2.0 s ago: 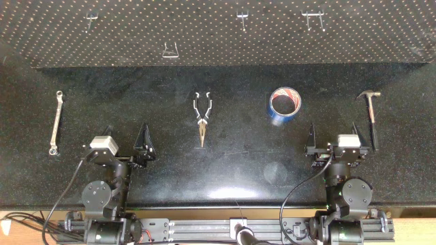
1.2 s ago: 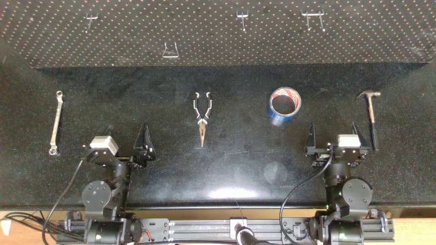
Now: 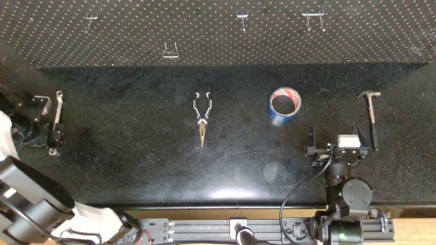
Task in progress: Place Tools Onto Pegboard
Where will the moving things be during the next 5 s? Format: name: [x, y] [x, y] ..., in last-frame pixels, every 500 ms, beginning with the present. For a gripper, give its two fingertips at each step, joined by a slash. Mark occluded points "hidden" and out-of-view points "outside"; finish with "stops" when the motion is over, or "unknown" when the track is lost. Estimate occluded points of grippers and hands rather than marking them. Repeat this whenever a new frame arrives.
silver wrench: [57, 123] [57, 123] [58, 122] [57, 115] [85, 87] [93, 74] [97, 64] [97, 62] stops
robot's left gripper: [24, 138]/[60, 140] [41, 129]/[71, 130] [57, 129]/[58, 129] [47, 119]/[47, 119] [95, 92]/[96, 92] [97, 82]/[98, 82] [102, 73]/[103, 73] [101, 68]/[102, 68] [100, 67]/[101, 66] [103, 72]/[103, 71] [100, 69]/[101, 69]

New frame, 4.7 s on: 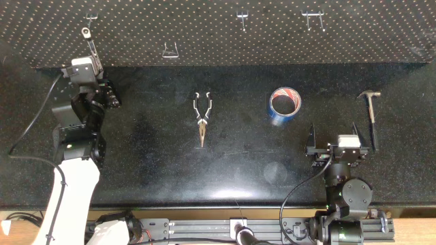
silver wrench: [97, 61] [98, 59] [99, 56] [104, 41] stops
robot's left gripper: [102, 70]/[102, 70] [100, 68]/[101, 68] [103, 66]/[104, 66] [86, 66]/[118, 58] [168, 135]/[200, 129] [187, 105]/[218, 106] [185, 105]/[216, 107] [187, 104]/[217, 102] [188, 105]/[218, 103] [193, 105]/[212, 104] [194, 105]/[211, 104]

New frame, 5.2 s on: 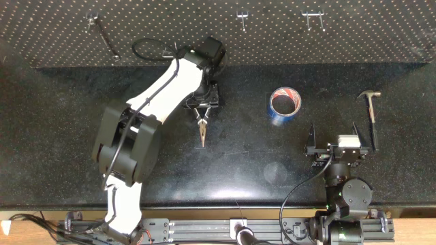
needle-nose pliers: [202, 118] hidden [162, 49] [163, 44] [165, 42] [168, 46] [168, 50] stops
robot's left gripper: [194, 105]/[211, 103] [153, 59]/[177, 55] [146, 43]/[168, 37] [150, 33]/[172, 28] [152, 31]/[172, 26] [154, 43]/[176, 39] [106, 67]/[146, 61] [92, 125]/[127, 119] [106, 126]/[139, 123] stops
robot's right gripper: [311, 124]/[349, 123] [311, 124]/[349, 123] [311, 124]/[349, 123] [311, 124]/[349, 123] [311, 124]/[349, 123] [311, 124]/[349, 123] [311, 123]/[349, 123] [311, 124]/[349, 123] [311, 124]/[349, 123] [318, 124]/[351, 132] [269, 108]/[301, 113]

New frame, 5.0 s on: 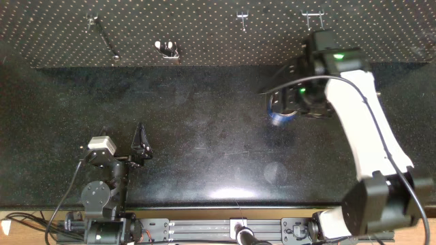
blue tape roll: [283, 106] [283, 106] [281, 103] [282, 90] [250, 48] [244, 25] [238, 17] [234, 15] [235, 19] [242, 28] [242, 29]
robot's right gripper: [269, 108]/[301, 113] [255, 102]/[285, 98] [263, 107]/[267, 107] [270, 93]/[271, 93] [221, 43]/[223, 43] [219, 24]/[220, 24] [215, 13]/[217, 13] [211, 13]/[212, 13] [207, 17]/[216, 18] [219, 30]/[228, 32] [299, 101]/[320, 109]

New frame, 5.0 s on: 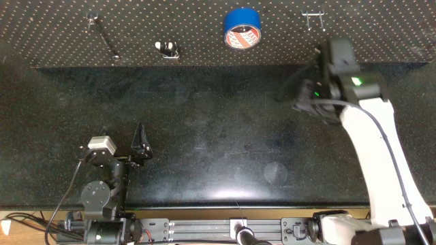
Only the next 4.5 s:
small claw hammer: [371, 118] [371, 118] [371, 118] [372, 118] [364, 110] [320, 70] [313, 45] [312, 37] [311, 33] [311, 33]
robot's right gripper: [299, 101]/[320, 109] [360, 139]/[395, 142] [356, 127]/[386, 126] [361, 129]/[386, 128] [368, 110]/[369, 110] [307, 76]/[309, 76] [304, 58]/[305, 58] [303, 49]/[307, 49] [309, 84]/[344, 85] [304, 126]/[338, 127]

